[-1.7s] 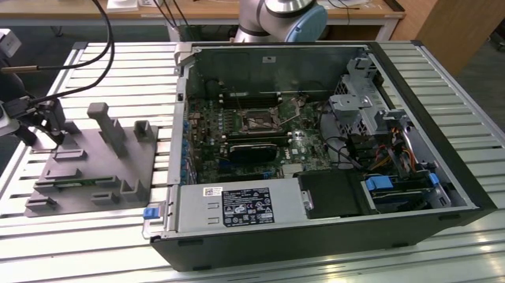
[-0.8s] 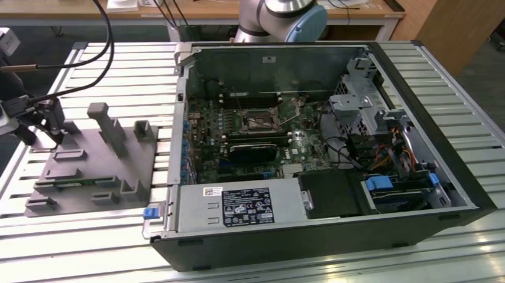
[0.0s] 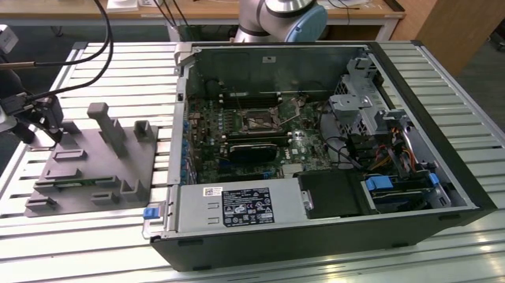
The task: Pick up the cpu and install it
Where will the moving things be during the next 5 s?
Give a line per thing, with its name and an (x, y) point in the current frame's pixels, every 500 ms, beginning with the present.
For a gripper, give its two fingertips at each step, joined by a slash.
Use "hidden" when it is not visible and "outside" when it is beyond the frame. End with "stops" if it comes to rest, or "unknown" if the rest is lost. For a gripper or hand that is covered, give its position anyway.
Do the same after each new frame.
silver CPU chip: (43, 140) (42, 139) (41, 138) (40, 137) (40, 136) (39, 135) (37, 135) (36, 134) (35, 133) stops
gripper: (68, 165)/(44, 167) (67, 165)/(43, 167) (66, 164)/(43, 166) (66, 163)/(42, 165) (65, 163)/(41, 165) (64, 162)/(40, 164) (63, 161)/(39, 163) (63, 160)/(38, 162) (62, 159)/(37, 161) stops

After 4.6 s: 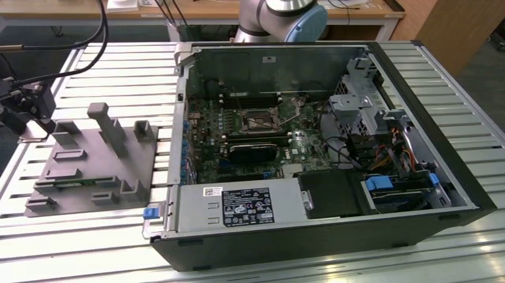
silver CPU chip: (34, 131) (32, 130) (31, 128) (29, 127) (28, 125) (26, 123) (24, 121) (21, 119) (18, 116) (15, 113) (12, 110)
gripper: (60, 158)/(36, 160) (59, 157)/(34, 159) (58, 156)/(33, 158) (56, 155)/(31, 157) (55, 153)/(30, 156) (54, 152)/(28, 154) (52, 150)/(26, 153) (49, 148)/(23, 150) (47, 146)/(21, 148) (45, 144)/(18, 146) (43, 142)/(16, 144)

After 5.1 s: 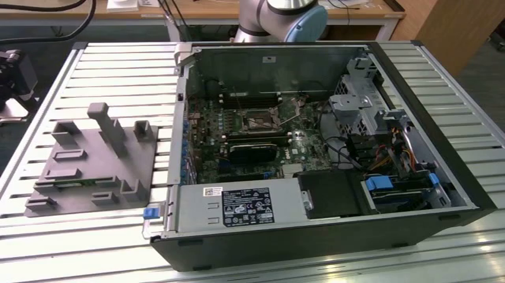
silver CPU chip: (12, 109) (9, 106) (6, 103) (4, 100) (2, 97) (0, 93) (0, 90) (0, 88) hidden hidden hidden
gripper: (42, 141)/(15, 144) (39, 138)/(12, 141) (37, 136)/(9, 138) (35, 134)/(6, 136) (31, 131)/(3, 133) (28, 127)/outside (25, 124)/outside (20, 119)/outside (17, 118)/outside (14, 115)/outside (14, 114)/outside

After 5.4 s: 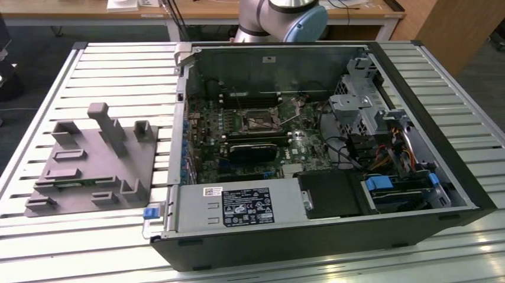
silver CPU chip: (0, 79) (0, 77) (1, 76) (5, 75) (10, 75) (15, 75) (20, 75) (24, 75) (28, 75) (31, 75) (35, 75)
gripper: (17, 114)/outside (23, 113)/outside (29, 113)/outside (35, 112)/(4, 114) (40, 112)/(9, 114) (44, 111)/(14, 113) (49, 111)/(18, 113) (53, 110)/(22, 113) (57, 110)/(26, 112) (60, 110)/(30, 112) (63, 109)/(33, 112)

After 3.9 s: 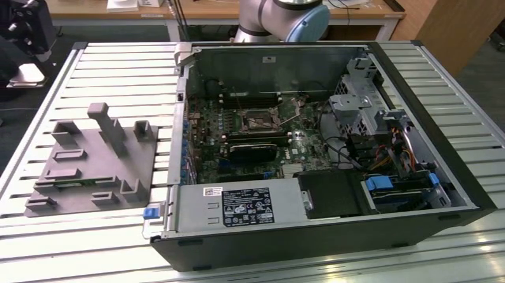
silver CPU chip: (27, 75) (30, 75) (34, 75) (37, 75) (41, 75) (45, 75) (48, 75) (52, 75) (56, 75) (59, 74) (62, 74)
gripper: (56, 110)/(25, 112) (59, 110)/(29, 112) (63, 109)/(32, 112) (66, 109)/(35, 111) (68, 109)/(38, 111) (71, 109)/(41, 111) (74, 108)/(44, 110) (78, 108)/(48, 110) (82, 107)/(52, 110) (85, 107)/(55, 109) (88, 107)/(58, 109)

